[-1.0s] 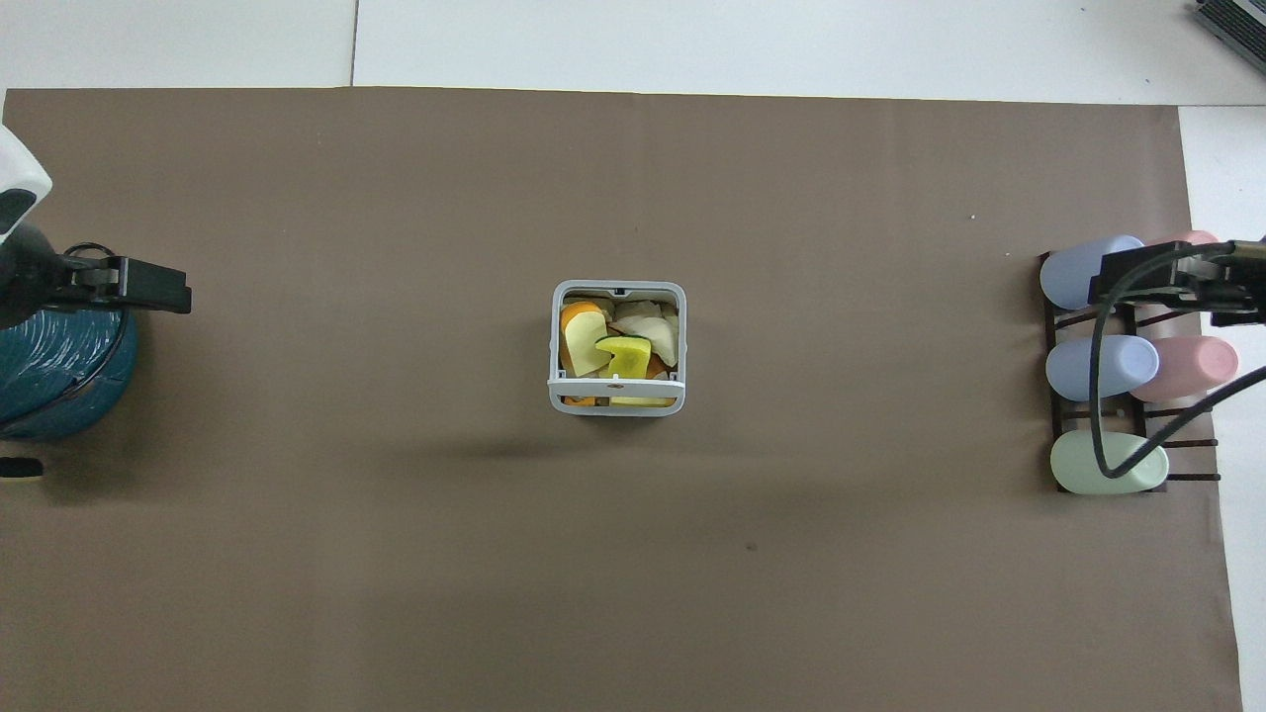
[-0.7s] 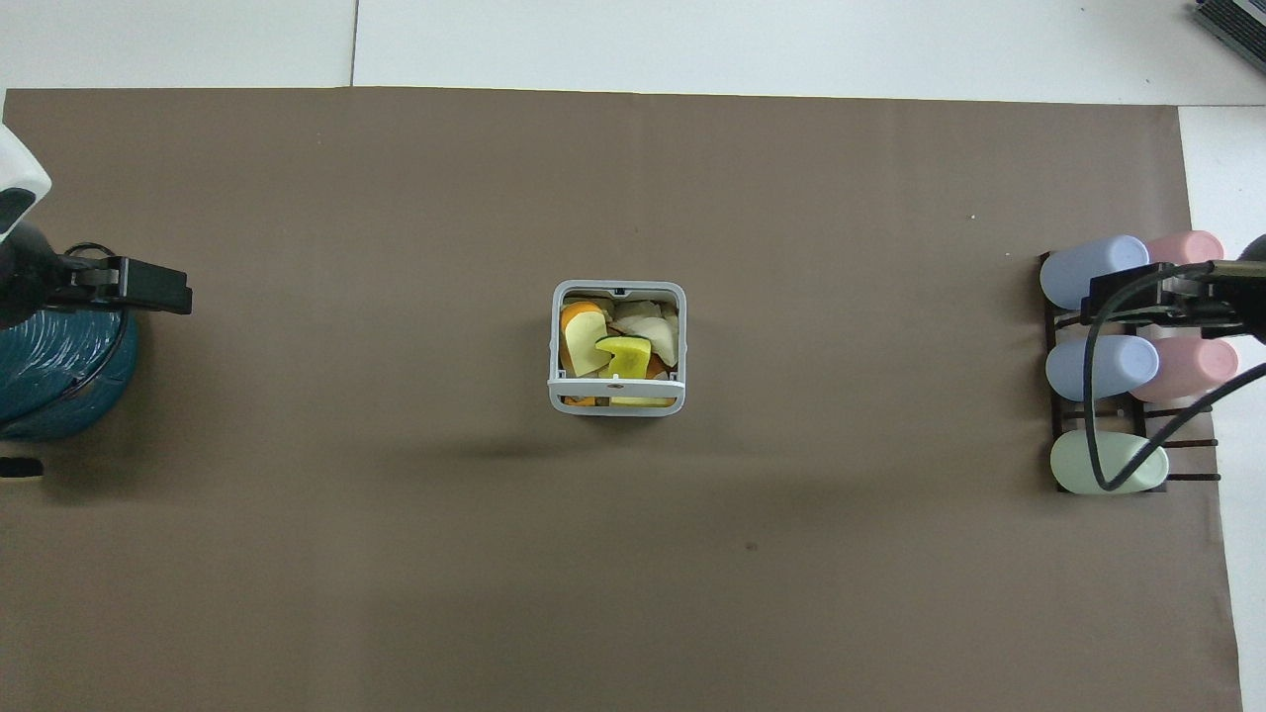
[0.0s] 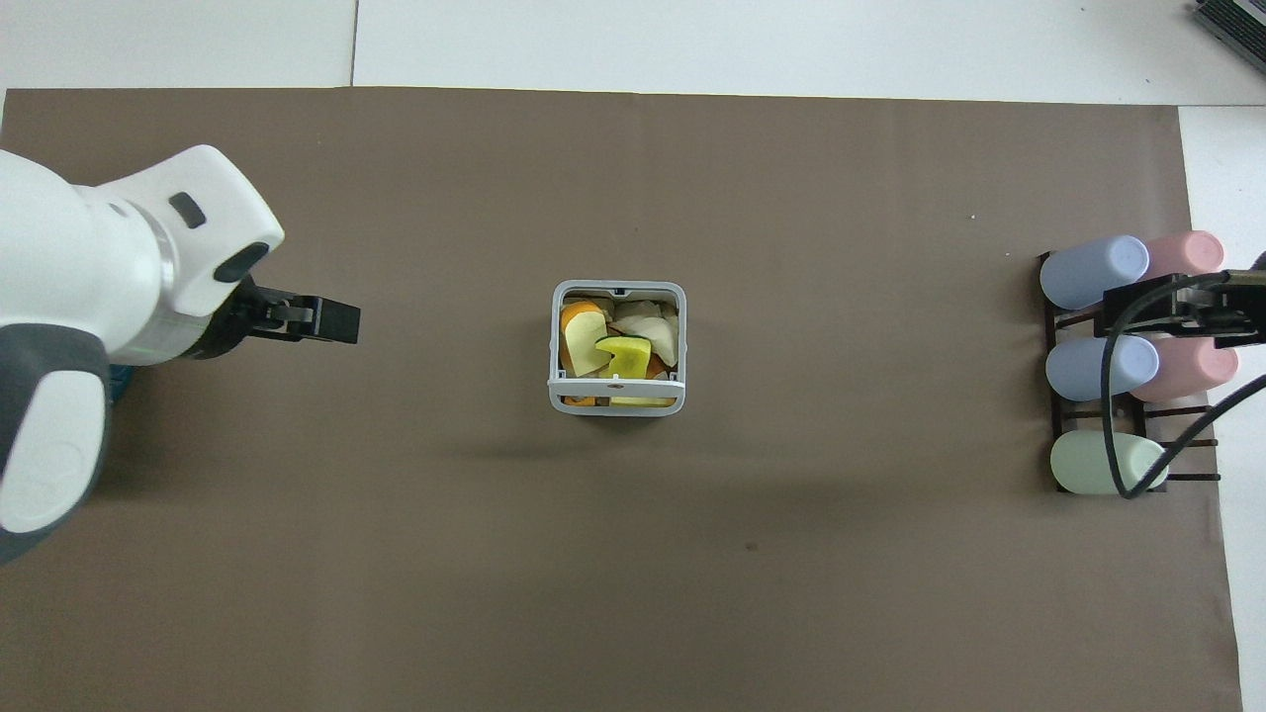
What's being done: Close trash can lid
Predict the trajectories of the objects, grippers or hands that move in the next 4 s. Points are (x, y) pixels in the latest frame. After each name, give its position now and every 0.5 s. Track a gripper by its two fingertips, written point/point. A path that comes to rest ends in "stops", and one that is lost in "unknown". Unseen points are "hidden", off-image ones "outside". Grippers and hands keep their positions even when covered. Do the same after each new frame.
white trash can lid: (617, 392) (617, 392) (617, 391) (617, 360) (617, 348) stops
robot's left gripper: (339, 323)/(236, 313) (497, 408)/(439, 401) (564, 410)/(562, 410) (613, 350)/(611, 350) (621, 303)/(620, 303) (614, 313)/(613, 313) (516, 334)/(466, 336) (338, 301)/(248, 305) (136, 280)/(26, 282)

